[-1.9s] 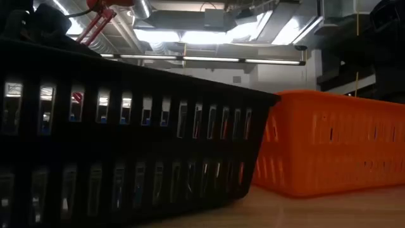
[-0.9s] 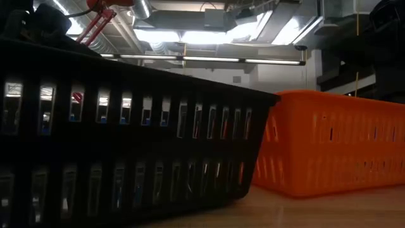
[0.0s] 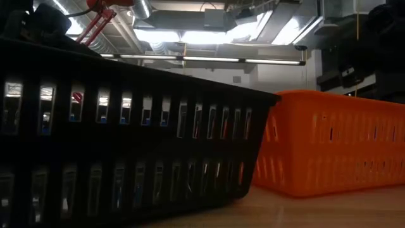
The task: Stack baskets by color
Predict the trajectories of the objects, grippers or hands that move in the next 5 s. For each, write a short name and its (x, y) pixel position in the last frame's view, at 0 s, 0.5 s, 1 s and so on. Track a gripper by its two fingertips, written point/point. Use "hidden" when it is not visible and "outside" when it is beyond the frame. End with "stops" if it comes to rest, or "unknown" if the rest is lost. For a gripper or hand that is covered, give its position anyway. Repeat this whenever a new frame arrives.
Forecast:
left gripper: (106, 62)/(89, 68) (103, 49)/(85, 60) (104, 48)/(86, 58) (105, 46)/(86, 56) (107, 44)/(87, 54) (110, 47)/(89, 57) (109, 53)/(89, 63) (109, 59)/(88, 70) (107, 64)/(85, 76) (104, 67)/(82, 80) (104, 67)/(82, 80)
right gripper: (337, 71)/(344, 85) (337, 71)/(344, 85) (334, 54)/(343, 67) (332, 38)/(342, 49) (329, 21)/(340, 30) (292, 46)/(296, 49) (244, 82)/(247, 84) (244, 110)/(252, 112) (247, 122)/(258, 124) (251, 126)/(262, 127) (254, 134)/(262, 135)

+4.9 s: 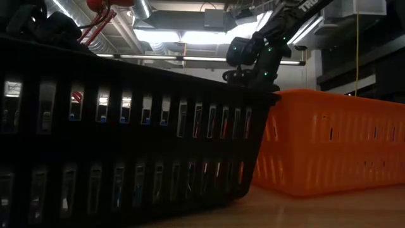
black plastic basket: hidden hidden (280, 94) (308, 80) (313, 96) (306, 93) (289, 104) (313, 99) hidden hidden hidden
right gripper: (253, 133)/(262, 134) (257, 138)/(261, 138) (283, 89)/(287, 89) (311, 75)/(315, 74) (315, 91)/(319, 90) (304, 88)/(308, 88) (290, 97)/(294, 97) (312, 95)/(316, 94) (312, 103)/(316, 103) (310, 113)/(314, 113) (308, 122)/(313, 122)

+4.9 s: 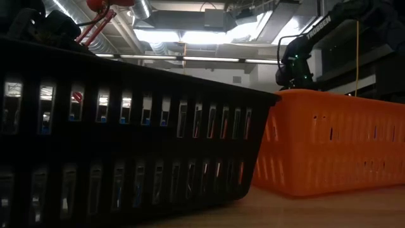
right gripper: (308, 122)/(313, 122) (307, 122)/(313, 122) (307, 123)/(313, 123) (306, 124)/(314, 124) (305, 126)/(317, 126) (299, 120)/(311, 120) (280, 95)/(292, 96) (255, 61)/(267, 63) (291, 31)/(305, 31) (375, 90)/(387, 95) (323, 84)/(344, 84)

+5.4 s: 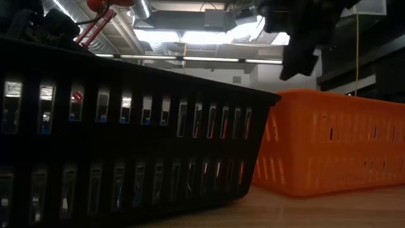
black plastic basket: (117, 138) (117, 138) (114, 131) (98, 98) (100, 125) (109, 134) (145, 101) (181, 69) (222, 50) (265, 48) (305, 76)
left gripper: (103, 73)/(81, 86) (103, 73)/(81, 86) (103, 73)/(81, 87) (103, 75)/(81, 89) (104, 76)/(81, 91) (104, 78)/(82, 92) (104, 79)/(81, 93) stops
right gripper: (282, 80)/(309, 75) (236, 91)/(253, 82) (156, 75)/(173, 69) (142, 47)/(153, 49) (131, 82)/(142, 84) (136, 97)/(147, 100) (168, 73)/(180, 78) (200, 49)/(214, 56) (240, 41)/(250, 45) (283, 44)/(287, 44) (322, 63)/(326, 63)

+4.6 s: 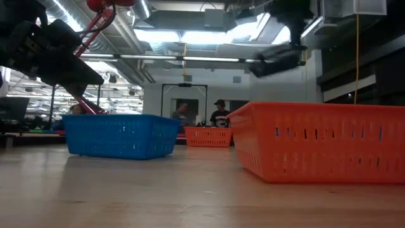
black plastic basket: (277, 61) (299, 77) (290, 86) (297, 99) (301, 90) (312, 103) (316, 114) hidden hidden hidden hidden
left gripper: (103, 81)/(80, 96) (103, 81)/(80, 96) (105, 81)/(80, 96) (106, 82)/(80, 96) (109, 82)/(79, 96) (109, 82)/(79, 96) (109, 82)/(79, 96) (109, 82)/(79, 96) (109, 82)/(79, 96) (112, 68)/(82, 86) (87, 86)/(68, 97)
right gripper: (294, 52)/(299, 52) (316, 65)/(320, 64) (303, 74)/(307, 74) (300, 88)/(304, 87) (304, 82)/(309, 82) (311, 95)/(315, 95) (310, 106)/(315, 106) (307, 109)/(314, 108) (299, 105)/(305, 105) (270, 83)/(279, 84) (252, 53)/(265, 53)

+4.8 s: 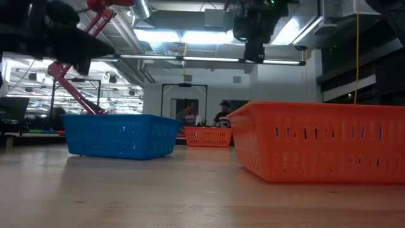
blue plastic basket: (121, 136) (121, 136) (189, 137) (192, 137) (265, 137) (283, 137) (283, 137) (283, 137) (283, 137) (283, 137) (267, 126)
left gripper: (116, 52)/(86, 75) (54, 125)/(47, 122) (167, 89)/(123, 96) (124, 128)/(112, 127) (190, 118)/(184, 115) (155, 103)/(151, 101) (139, 98)/(136, 96) (136, 95)/(133, 92) (134, 91)/(130, 89) (131, 95)/(127, 95) (126, 98)/(122, 100)
right gripper: (246, 61)/(261, 63) (258, 44)/(270, 41) (267, 11)/(287, 8) outside outside (298, 30)/(302, 29) (292, 47)/(297, 46) (285, 68)/(289, 67) (278, 89)/(282, 88) (271, 120)/(278, 120) (260, 120)/(267, 121)

